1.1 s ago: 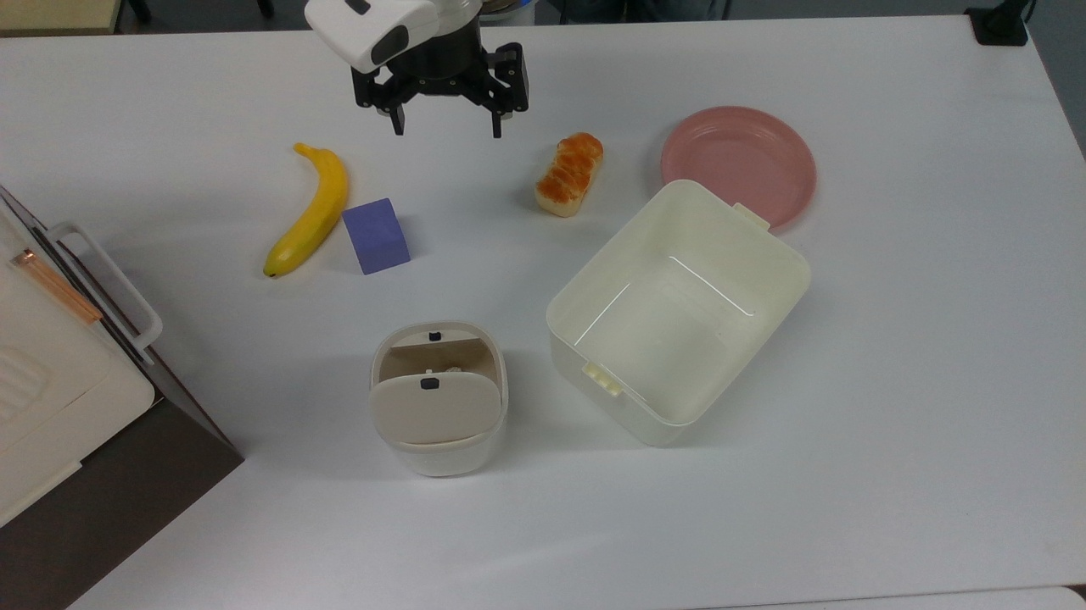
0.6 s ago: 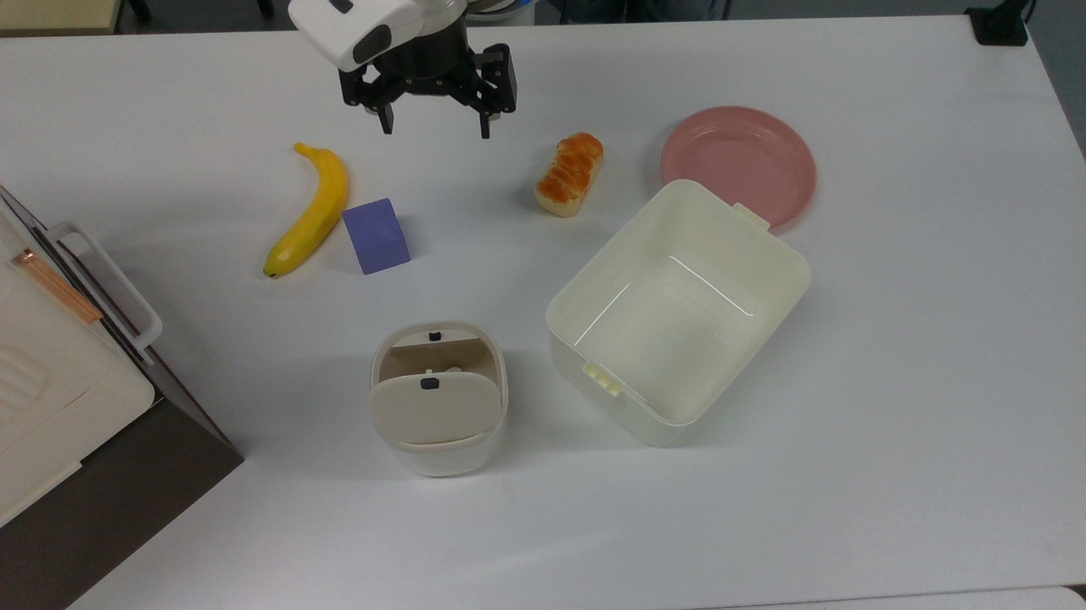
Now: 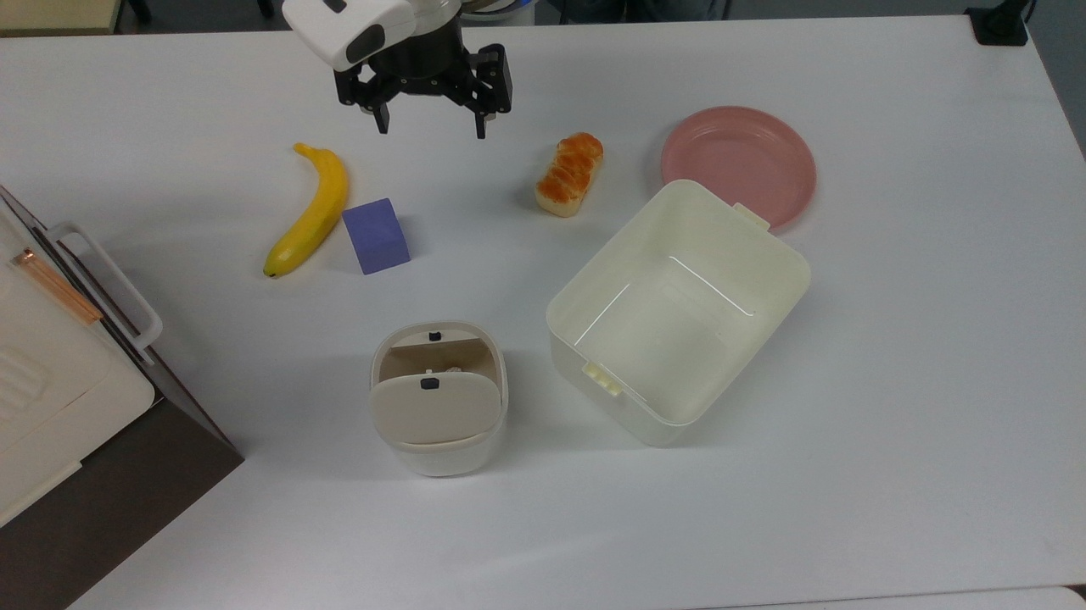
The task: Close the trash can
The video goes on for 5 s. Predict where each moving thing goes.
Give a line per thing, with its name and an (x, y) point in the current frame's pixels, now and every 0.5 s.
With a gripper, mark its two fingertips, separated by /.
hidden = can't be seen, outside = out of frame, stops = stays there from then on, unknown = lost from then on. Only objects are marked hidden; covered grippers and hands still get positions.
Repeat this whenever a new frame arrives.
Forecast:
gripper: (389, 127)/(478, 132) (395, 130)/(473, 134) (415, 144)/(451, 146) (425, 204)/(430, 204) (406, 276)/(410, 277) (406, 361)/(409, 361) (430, 376)/(432, 376) (412, 353)/(413, 353) (424, 390)/(425, 390) (413, 398)/(414, 398) (406, 396)/(407, 396)

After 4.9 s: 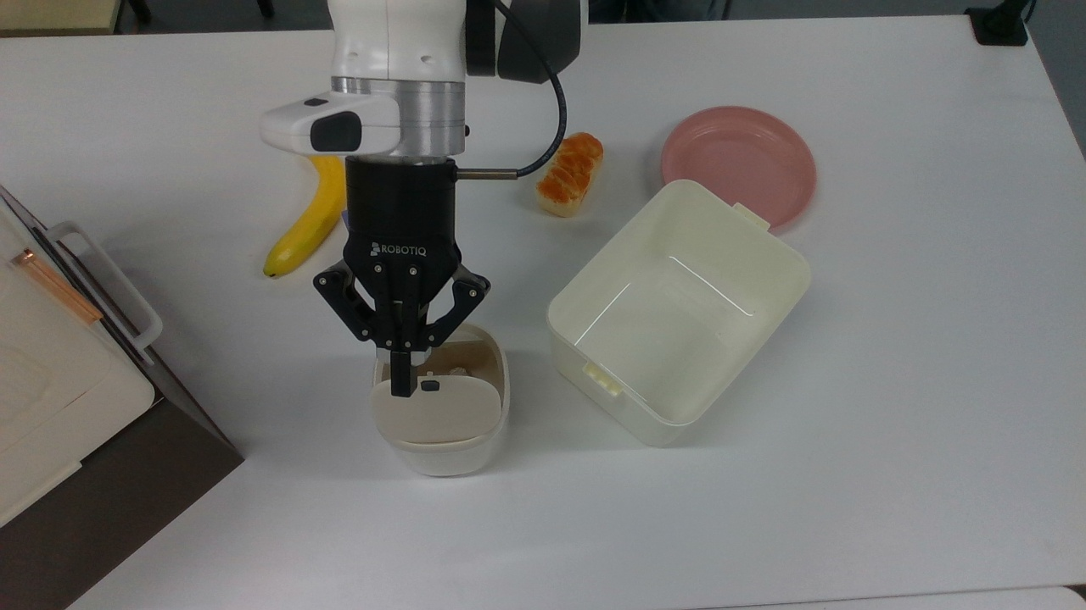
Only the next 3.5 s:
white trash can lid: (438, 410) (438, 394) (438, 383) stops
gripper: (404, 392)/(405, 392) (424, 394)/(425, 395) (462, 320)/(463, 320) (461, 347)/(462, 347) (460, 351)/(461, 351) (457, 352)/(458, 352) (457, 281)/(461, 281) (411, 102)/(479, 100)

